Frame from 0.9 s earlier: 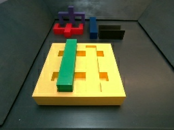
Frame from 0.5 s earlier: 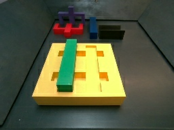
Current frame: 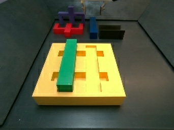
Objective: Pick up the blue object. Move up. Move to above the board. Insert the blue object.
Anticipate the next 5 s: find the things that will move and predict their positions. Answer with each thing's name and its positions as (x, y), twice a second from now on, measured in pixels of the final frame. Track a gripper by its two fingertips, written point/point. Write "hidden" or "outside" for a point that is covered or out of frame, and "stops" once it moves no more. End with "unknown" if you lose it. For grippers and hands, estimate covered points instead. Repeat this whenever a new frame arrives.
blue rectangular bar: (93, 27) (93, 27) (93, 27) (93, 27) (93, 27) (94, 27) (94, 28) (94, 28) (95, 25) (96, 14) hidden
robot gripper: (85, 14)/(100, 15) (84, 24)/(99, 24) (84, 25)/(99, 25) (85, 26)/(100, 27) (85, 27)/(100, 27) (89, 27)/(98, 27) (90, 27)/(98, 27) (90, 26)/(98, 26) (90, 23)/(99, 24) (92, 13)/(100, 13) outside

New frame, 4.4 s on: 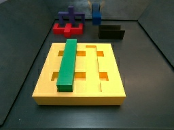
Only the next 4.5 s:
blue rectangular bar: (96, 14) hidden hidden hidden hidden (88, 9) (96, 24) (100, 42) (97, 54) (95, 63)
robot gripper: (92, 13)/(100, 13) outside outside outside outside outside (91, 30)/(108, 30) (90, 38)/(106, 38) (88, 50)/(104, 50) (86, 60)/(101, 60)

